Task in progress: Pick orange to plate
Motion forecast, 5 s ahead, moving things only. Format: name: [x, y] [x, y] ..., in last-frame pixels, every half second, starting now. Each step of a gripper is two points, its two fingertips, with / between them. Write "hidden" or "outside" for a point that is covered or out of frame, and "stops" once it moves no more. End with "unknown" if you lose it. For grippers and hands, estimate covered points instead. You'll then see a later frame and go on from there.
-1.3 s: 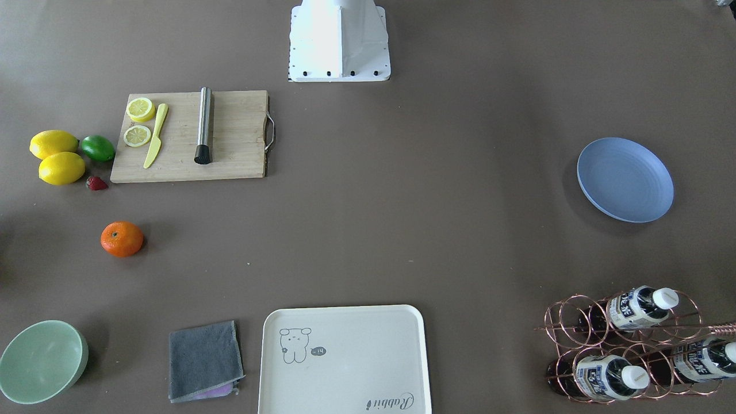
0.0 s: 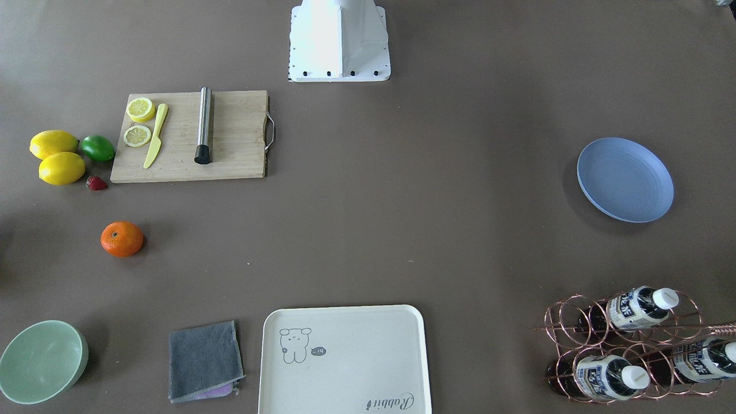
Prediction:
blue plate: [626, 179] [626, 179] [626, 179] [625, 179] [625, 179] [624, 179] [611, 179] [569, 177] [507, 181] [404, 198] [370, 195]
right gripper: outside outside outside outside outside outside [650, 182]/[659, 184] [612, 181]/[621, 184] [554, 185]/[561, 188] [454, 198]/[461, 200] [418, 195]/[424, 196]

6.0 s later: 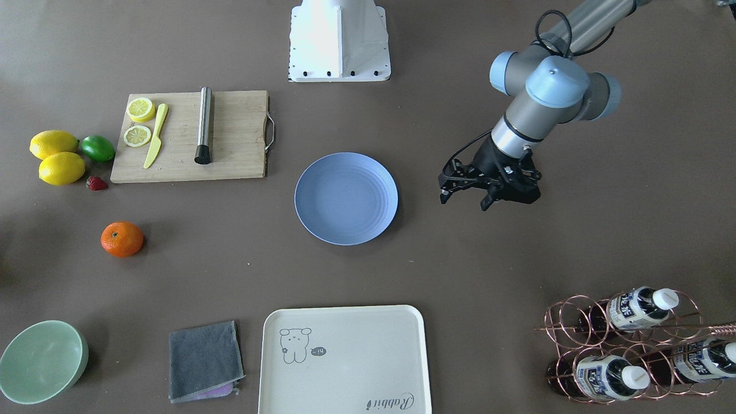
orange: [122, 239] [122, 239] [122, 239] [122, 239] [122, 239] [129, 239] [139, 239] [177, 231] [253, 210] [328, 190] [341, 189]
left gripper: outside [59, 224]/[5, 227] [75, 228]/[24, 230] [104, 235]/[57, 237] [133, 242]/[90, 243] [149, 244]/[107, 245] [160, 244]/[116, 244] [197, 236]/[156, 234] [271, 217]/[234, 212] [345, 198]/[313, 189] [357, 197]/[325, 187]
right gripper: [443, 201]/[483, 209] [576, 198]/[624, 209] [651, 190]/[694, 201] [682, 177]/[712, 188] [713, 165]/[730, 174] [722, 160]/[735, 169] stops

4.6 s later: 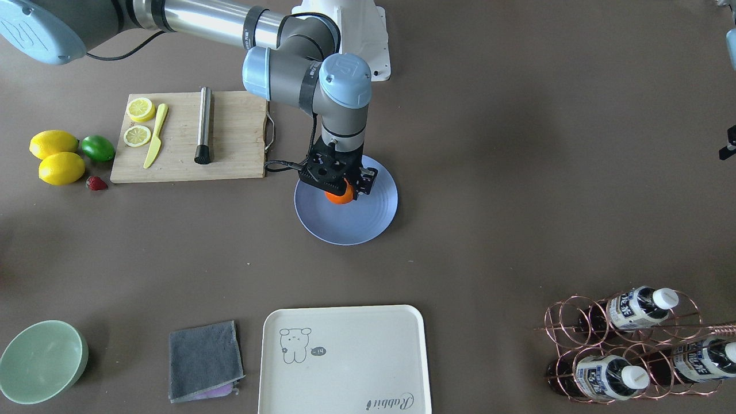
left gripper: [355, 195]/[324, 186] [357, 197]/[326, 188] [332, 207]/[296, 198] [239, 238]/[191, 232] [173, 260]/[115, 256] outside outside outside outside outside outside

